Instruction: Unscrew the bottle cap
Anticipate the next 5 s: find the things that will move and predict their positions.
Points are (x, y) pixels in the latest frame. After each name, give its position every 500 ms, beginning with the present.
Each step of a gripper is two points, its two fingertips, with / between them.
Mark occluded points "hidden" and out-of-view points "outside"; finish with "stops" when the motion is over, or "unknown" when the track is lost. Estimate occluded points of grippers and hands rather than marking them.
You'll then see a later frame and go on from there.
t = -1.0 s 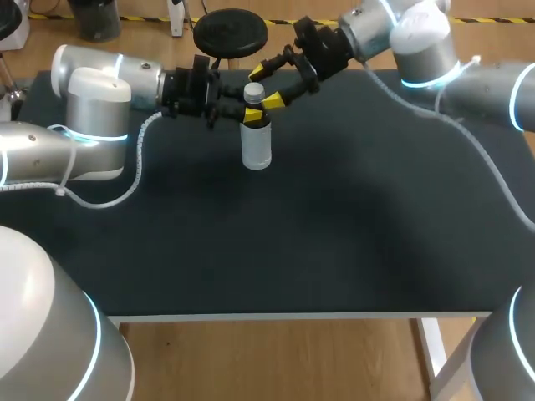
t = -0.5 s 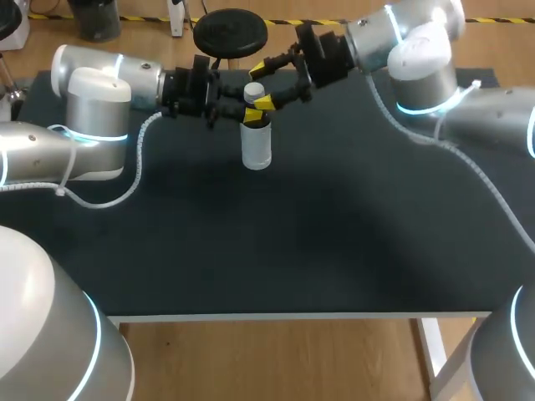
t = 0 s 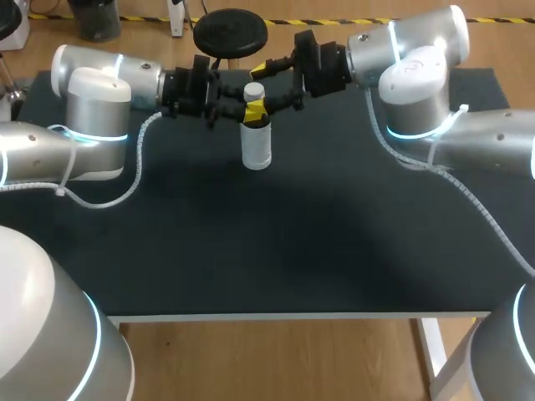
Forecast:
robot's right gripper: (246, 107)/(248, 79) (247, 98)/(248, 85) (247, 100)/(246, 87) (249, 94)/(242, 83) (247, 88)/(246, 88) (259, 88)/(238, 71) (257, 95)/(236, 75) (251, 105)/(239, 83) (246, 110)/(242, 85) (243, 110)/(241, 86) (242, 101)/(241, 90)

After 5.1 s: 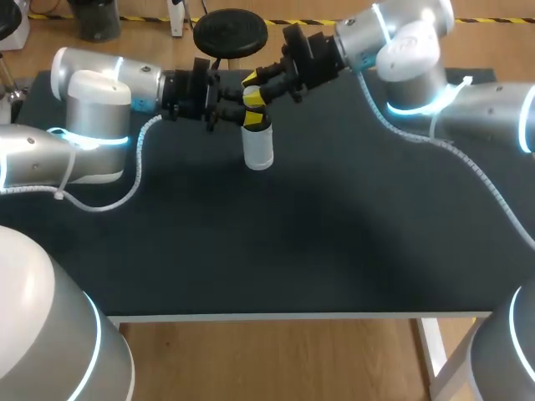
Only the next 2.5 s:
white bottle cap: (253, 94) (255, 94) (255, 88) (262, 82) (291, 86) (320, 117)
robot's right gripper: (243, 102)/(241, 90) (248, 103)/(241, 92) (253, 100)/(241, 90) (260, 92)/(245, 84) (294, 94)/(281, 86) (316, 125)/(307, 117)

